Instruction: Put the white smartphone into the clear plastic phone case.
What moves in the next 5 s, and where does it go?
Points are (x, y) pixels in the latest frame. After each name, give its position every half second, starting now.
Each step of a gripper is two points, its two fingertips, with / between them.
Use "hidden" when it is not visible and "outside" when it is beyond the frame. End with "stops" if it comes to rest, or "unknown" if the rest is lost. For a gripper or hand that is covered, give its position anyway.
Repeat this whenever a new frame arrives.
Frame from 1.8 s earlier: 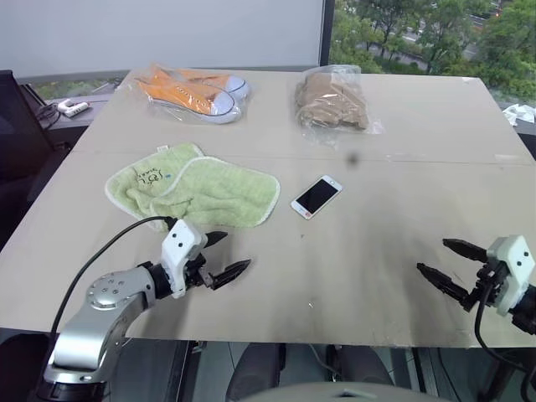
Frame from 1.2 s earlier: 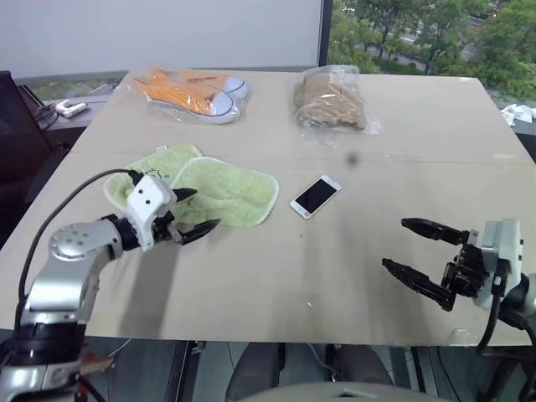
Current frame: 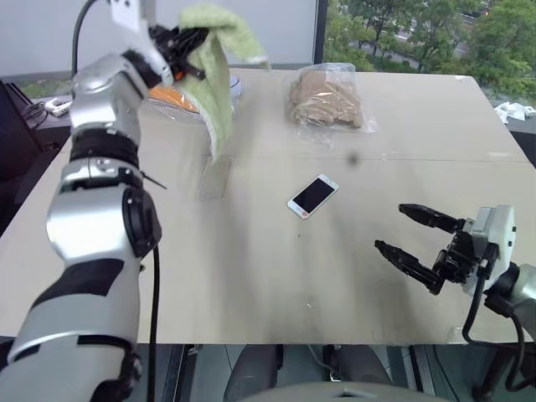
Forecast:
light green towel: (214, 64) (242, 92) (265, 133) (270, 141) (270, 141) (270, 141) (270, 141) (272, 140) (276, 140) (265, 141) (267, 141)
clear plastic phone case: (215, 177) (213, 178) (210, 180) (218, 178) (216, 179) (217, 187) (258, 189) (278, 214) (277, 217) (271, 218) (271, 218)
left gripper: (209, 32)/(206, 29) (218, 83)/(209, 69) (216, 154)/(199, 127) (202, 188)/(189, 162) (209, 207)/(205, 193) (224, 207)/(222, 202) (271, 203)/(268, 200) (282, 224)/(280, 216) (254, 221)/(256, 199) (263, 221)/(265, 208) (258, 219)/(257, 216)
right gripper: (374, 243)/(399, 207) (374, 239)/(398, 205) (374, 235)/(399, 202) (370, 238)/(394, 203) (366, 244)/(387, 205) (366, 245)/(387, 206) (366, 243)/(388, 204) (364, 239)/(388, 201) (359, 234)/(384, 199) (360, 242)/(383, 205) (357, 251)/(378, 211)

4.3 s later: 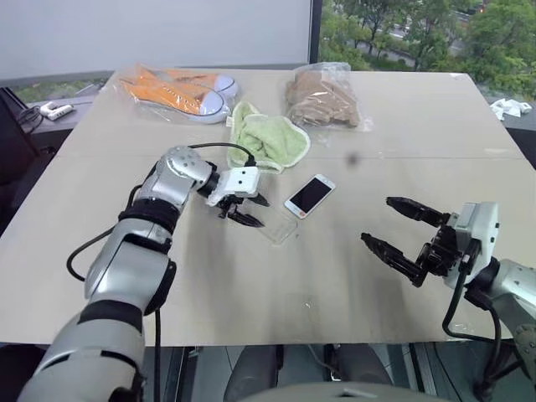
clear plastic phone case: (271, 218) (271, 218) (271, 218) (271, 218) (271, 218) (270, 211) (276, 222) (286, 248) (281, 250) stops
left gripper: (265, 226)/(270, 206) (260, 214)/(259, 212) (256, 226)/(255, 223) (255, 235)/(261, 211) (255, 237)/(262, 216) (260, 227)/(262, 220) (270, 237)/(269, 234) (282, 265)/(281, 261) (283, 271)/(281, 235) (249, 271)/(243, 230) (221, 274)/(212, 235)
right gripper: (361, 235)/(386, 200) (358, 251)/(379, 211) (357, 250)/(377, 210) (353, 248)/(374, 209) (351, 248)/(374, 209) (350, 248)/(373, 210) (349, 249)/(371, 210) (347, 250)/(369, 210) (353, 261)/(370, 219) (344, 258)/(353, 215) (322, 239)/(326, 202)

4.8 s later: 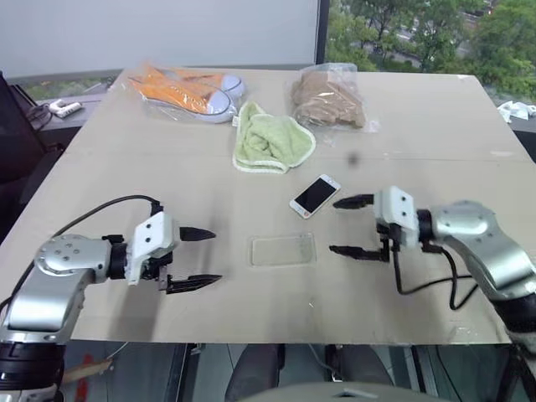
light green towel: (270, 141) (265, 141) (261, 141) (259, 141) (258, 143) (257, 144) (255, 143) (257, 141) (259, 140) stops
clear plastic phone case: (281, 250) (279, 251) (277, 252) (276, 252) (275, 252) (274, 252) (271, 253) (272, 254) stops
white smartphone: (314, 197) (311, 197) (308, 197) (307, 197) (307, 196) (307, 196) (305, 206) (307, 218) (306, 241) (308, 243) (305, 246)
left gripper: (222, 276)/(216, 235) (219, 271)/(205, 233) (215, 266)/(194, 232) (217, 266)/(197, 232) (219, 266)/(202, 231) (222, 266)/(208, 230) (218, 260)/(203, 226) (215, 265)/(200, 231) (217, 266)/(203, 231) (223, 264)/(210, 229) (226, 263)/(214, 228)
right gripper: (329, 247)/(332, 204) (310, 228)/(315, 198) (291, 209)/(298, 192) (295, 206)/(302, 189) (308, 208)/(314, 187) (322, 210)/(326, 184) (321, 219)/(323, 192) (328, 230)/(325, 201) (331, 251)/(325, 220) (333, 254)/(327, 223) (329, 256)/(325, 227)

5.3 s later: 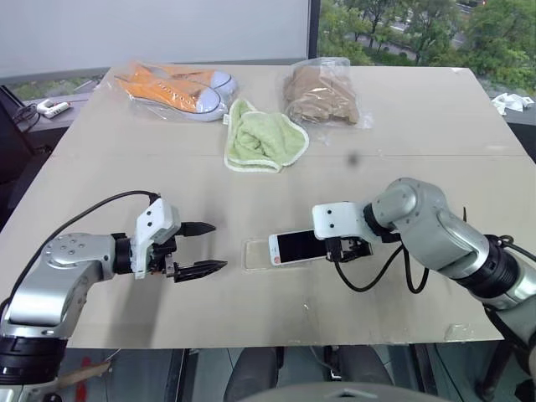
white smartphone: (302, 246) (299, 250) (295, 248) (293, 249) stops
left gripper: (228, 263)/(216, 228) (235, 262)/(224, 228) (236, 260)/(225, 226) (238, 263)/(228, 228) (237, 265)/(228, 231) (235, 268)/(227, 232) (236, 269)/(229, 232) (238, 267)/(231, 230) (255, 256)/(248, 219) (266, 244)/(258, 208) (266, 246)/(260, 218)
right gripper: (326, 258)/(322, 229) (322, 260)/(317, 232) (318, 267)/(315, 227) (306, 264)/(305, 228) (298, 262)/(298, 234) (305, 261)/(306, 229) (309, 262)/(308, 230) (312, 266)/(309, 234) stops

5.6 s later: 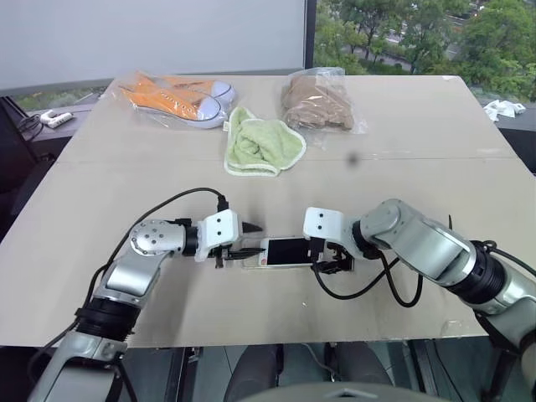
light green towel: (261, 144) (263, 144) (265, 145) (266, 145) (266, 145) (266, 145) (266, 145) (266, 145) (264, 141) (268, 140) (279, 140)
clear plastic phone case: (275, 253) (276, 253) (278, 252) (279, 252) (279, 252) (277, 252) (277, 252) (277, 252) (277, 252) (281, 251) (291, 250)
white smartphone: (291, 251) (292, 252) (294, 253) (296, 253) (296, 253) (296, 253) (296, 253) (296, 250) (296, 251) (299, 250) (307, 250)
left gripper: (265, 250)/(263, 229) (268, 248)/(267, 241) (271, 247)/(270, 243) (272, 247)/(271, 245) (272, 247)/(271, 245) (271, 248)/(270, 245) (270, 248)/(270, 245) (270, 248)/(269, 245) (246, 243)/(245, 240) (228, 264)/(226, 260) (248, 253)/(247, 250)
right gripper: (311, 267)/(307, 236) (310, 269)/(308, 235) (309, 270)/(309, 233) (314, 265)/(313, 226) (294, 257)/(299, 223) (295, 260)/(299, 228) (303, 267)/(305, 234) (300, 262)/(303, 230) (308, 246)/(316, 208) (333, 235)/(335, 232) (340, 242)/(341, 238)

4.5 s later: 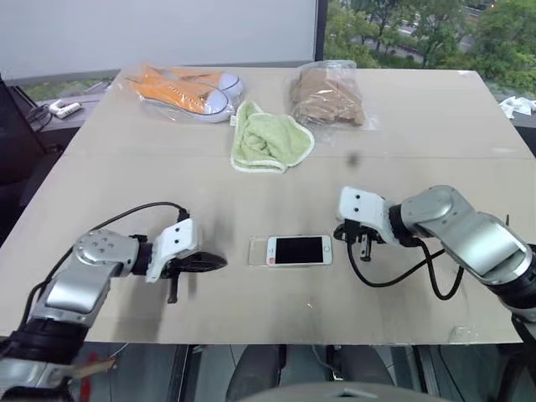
light green towel: (268, 140) (279, 140) (291, 141) (281, 141) (277, 141) (276, 141) stops
clear plastic phone case: (281, 251) (291, 250) (301, 249) (321, 250) (335, 250) (333, 249) stops
white smartphone: (299, 250) (307, 250) (314, 249) (325, 250) (338, 249) (335, 248) (332, 248) stops
left gripper: (228, 264)/(226, 260) (248, 253)/(247, 250) (269, 242)/(268, 240) (285, 246)/(285, 243) (300, 246)/(299, 243) (300, 245)/(299, 243) (299, 245)/(298, 243) (305, 246)/(305, 243) (316, 246)/(315, 243) (318, 251)/(316, 248) (317, 251)/(316, 249)
right gripper: (333, 235)/(335, 232) (340, 242)/(341, 238) (346, 248)/(347, 245) (350, 248)/(351, 245) (355, 248)/(356, 245) (358, 247)/(359, 244) (362, 248)/(363, 244) (360, 250)/(360, 247) (354, 252)/(355, 249) stops

